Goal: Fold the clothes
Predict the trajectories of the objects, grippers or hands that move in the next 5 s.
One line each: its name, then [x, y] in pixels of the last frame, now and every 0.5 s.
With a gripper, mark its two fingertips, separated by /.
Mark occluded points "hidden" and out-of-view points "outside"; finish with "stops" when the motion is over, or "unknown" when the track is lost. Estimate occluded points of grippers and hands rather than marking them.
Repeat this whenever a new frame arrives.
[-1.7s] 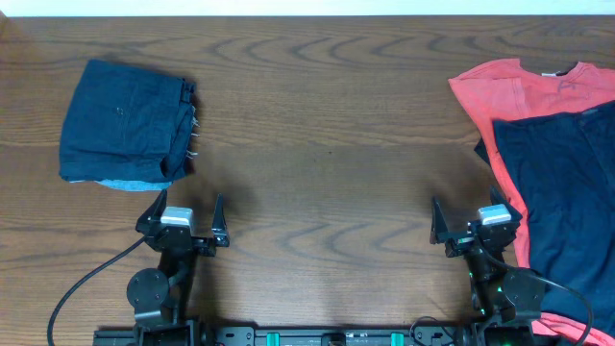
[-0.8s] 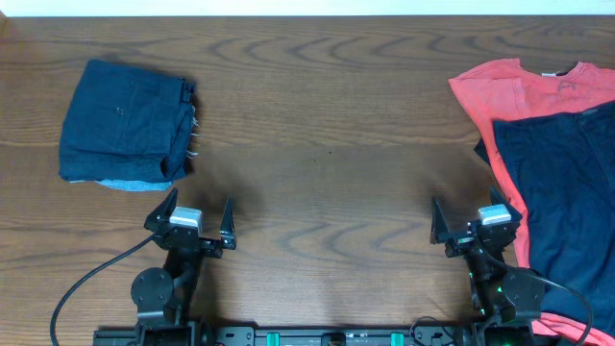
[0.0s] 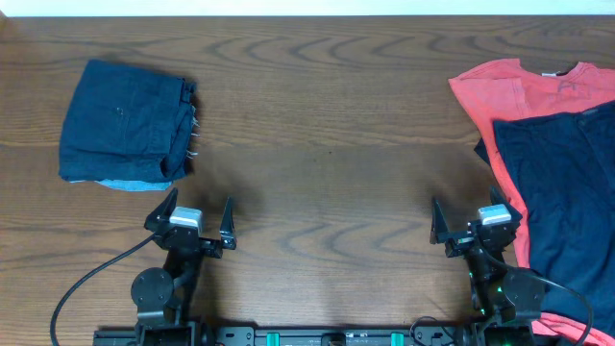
robot's left gripper: [179, 193]/[231, 204] [186, 192]/[237, 207] [184, 184]/[234, 196] [184, 141]/[231, 133] [192, 151]/[236, 138] [192, 152]/[236, 139] [192, 152]/[236, 139] [192, 152]/[236, 139] [190, 166]/[235, 152] [145, 154]/[194, 132] [128, 143]/[181, 122]
robot's right gripper: [434, 198]/[487, 188] [434, 198]/[485, 188] [424, 204]/[469, 189] [426, 168]/[470, 170] [473, 117]/[511, 128] [487, 121]/[518, 135] [488, 122]/[513, 130] [504, 134]/[509, 136] [563, 110]/[565, 111] [573, 28]/[578, 29] [470, 57]/[491, 58]

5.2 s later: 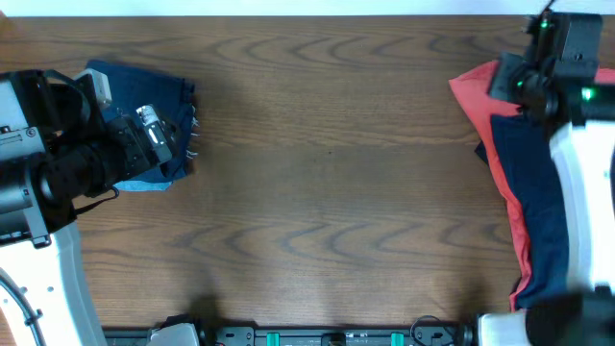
navy blue shorts: [571, 207] [571, 207] [571, 207] [571, 207] [571, 207] [572, 209] [571, 208] [560, 193] [477, 167] [380, 187] [379, 187]
robot's left gripper: [128, 143]/[181, 122] [128, 143]/[181, 121] [128, 142]/[181, 121] [129, 142]/[181, 121] [129, 145]/[182, 123] [129, 145]/[182, 123] [130, 145]/[182, 123] [126, 142]/[180, 121] [94, 128]/[160, 111] [105, 127]/[170, 112] [256, 130]/[274, 131]
robot's right gripper: [500, 76]/[526, 83] [485, 110]/[508, 119] [490, 127]/[504, 131] [499, 128]/[511, 132] [496, 118]/[517, 125] [496, 126]/[504, 129] [506, 132]/[506, 132] [589, 72]/[589, 72] [366, 86]/[371, 84] [348, 92]/[386, 83] [452, 104]/[493, 111]

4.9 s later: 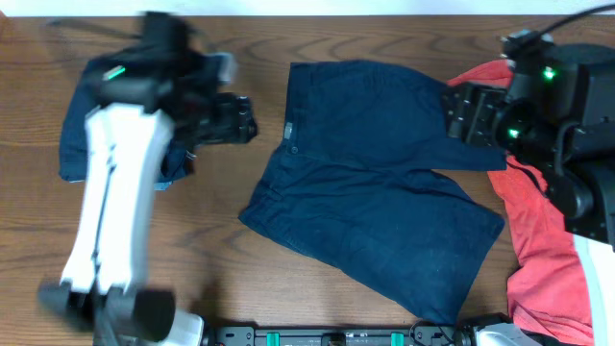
navy blue shorts: [380, 187] [377, 187] [374, 187] [307, 182] stops
robot's left gripper: [234, 128]/[263, 128] [296, 150]/[298, 150] [273, 155]/[274, 155] [207, 166]/[208, 166] [216, 141]/[227, 138] [204, 124]/[220, 120] [206, 141]/[222, 137] [206, 142]/[222, 138] [225, 146]/[243, 143] [237, 175]/[254, 174] [237, 192]/[253, 191]
robot's right gripper: [446, 97]/[486, 102] [462, 114]/[501, 125] [449, 116]/[490, 127] [429, 110]/[460, 116] [367, 123]/[390, 125] [379, 110]/[379, 110] [428, 36]/[466, 50] [381, 111]/[398, 115] [374, 102]/[389, 108] [381, 100]/[381, 100] [436, 7]/[458, 32]

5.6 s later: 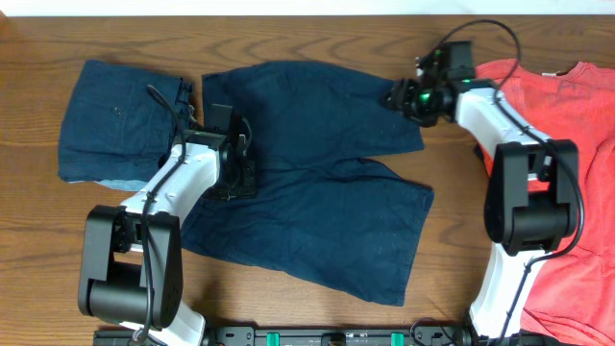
navy blue shorts: [309, 182] [309, 182] [313, 175] [315, 174] [315, 172] [315, 170] [315, 170] [315, 170] [324, 166] stops
robot's left gripper: [237, 194]/[253, 193] [237, 194]/[253, 193] [237, 194]/[253, 193] [237, 195]/[253, 194] [229, 165]/[251, 163] [203, 167]/[231, 162] [206, 191]/[234, 186] [213, 216]/[239, 211] [223, 227]/[231, 225] [223, 226]/[238, 222] [215, 221]/[239, 215]
robot's right gripper: [380, 103]/[397, 111] [376, 103]/[390, 110] [388, 25]/[398, 32] [424, 61]/[444, 87] [412, 136]/[417, 139] [432, 112]/[448, 120] [422, 167]/[436, 172] [418, 197]/[426, 199] [441, 182]/[441, 182] [434, 174]/[447, 182] [419, 196]/[445, 201]

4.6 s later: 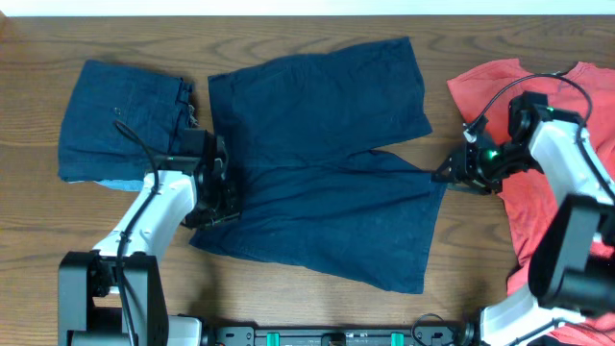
robot's left gripper: [223, 220]/[238, 216] [213, 221]/[238, 216] [197, 223]/[226, 213] [199, 231]/[228, 221] [205, 243]/[233, 232] [215, 257]/[216, 256] [204, 251]/[206, 250] [202, 252]/[207, 250] [200, 257]/[209, 252] [196, 261]/[220, 248] [201, 261]/[220, 249]
robot's right gripper: [433, 178]/[447, 185] [417, 208]/[443, 215] [411, 285]/[427, 294] [419, 292]/[419, 292] [435, 282]/[435, 282] [434, 279]/[436, 280] [419, 266]/[444, 280] [416, 295]/[423, 300] [412, 281]/[425, 294] [424, 287]/[424, 287] [424, 287]/[424, 287]

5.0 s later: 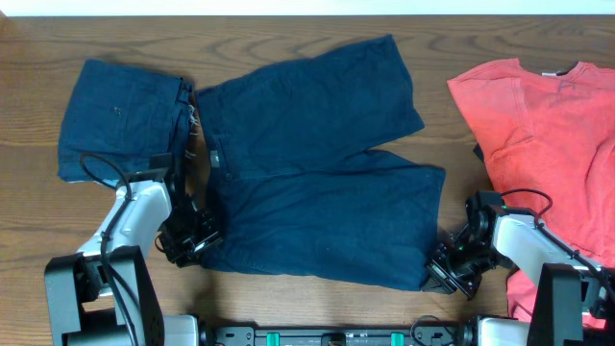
navy blue shorts: [320, 169] [319, 166] [319, 161] [319, 161] [319, 159] [317, 157] [332, 163] [366, 172] [375, 169] [372, 166] [364, 161]
robot's left gripper: [201, 261]/[220, 249] [210, 270]/[211, 270] [201, 259]/[203, 258] [216, 283]/[238, 266] [233, 280]/[234, 279] [212, 254]/[213, 253] [201, 265]/[202, 264] [196, 252]/[197, 251] [259, 208]/[260, 208] [268, 189]/[269, 189] [236, 115]/[237, 115]
robot's right gripper: [424, 287]/[424, 287] [436, 265]/[436, 265] [451, 236]/[451, 236] [452, 233]/[452, 233] [454, 233]/[454, 233] [461, 232]/[461, 232] [488, 180]/[488, 180] [499, 135]/[499, 135] [498, 135]/[498, 135] [494, 152]/[494, 152] [470, 207]/[470, 207]

